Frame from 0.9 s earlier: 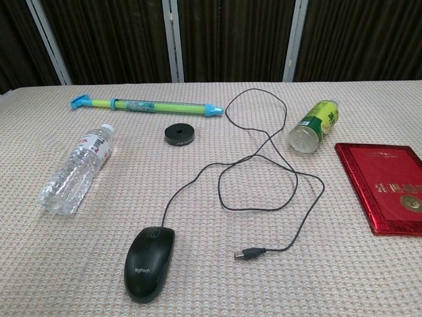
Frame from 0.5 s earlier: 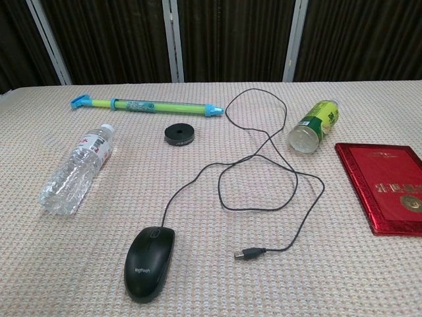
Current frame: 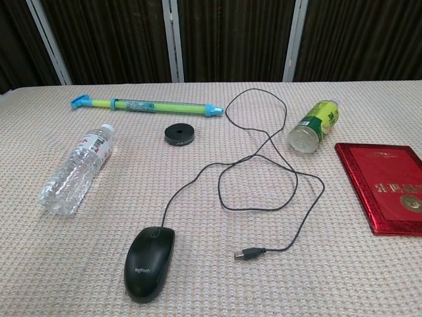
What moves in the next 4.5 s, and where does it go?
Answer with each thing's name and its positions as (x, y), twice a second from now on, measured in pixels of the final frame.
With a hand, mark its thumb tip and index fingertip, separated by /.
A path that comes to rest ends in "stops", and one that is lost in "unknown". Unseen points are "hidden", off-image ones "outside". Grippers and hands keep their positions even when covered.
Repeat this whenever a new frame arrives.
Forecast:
black USB plug of mouse cable: (250, 254) (250, 254) (250, 254) (250, 254) (250, 254) (250, 254) (250, 254) (250, 254) (251, 252) (253, 204)
five-fingered robot hand: outside outside (315, 176)/(302, 142) (295, 202)/(277, 163) (263, 233)/(249, 193) (255, 250)/(247, 216) (258, 263)/(254, 233) (253, 262)/(253, 242) (251, 259)/(253, 247) (252, 209)/(256, 200)

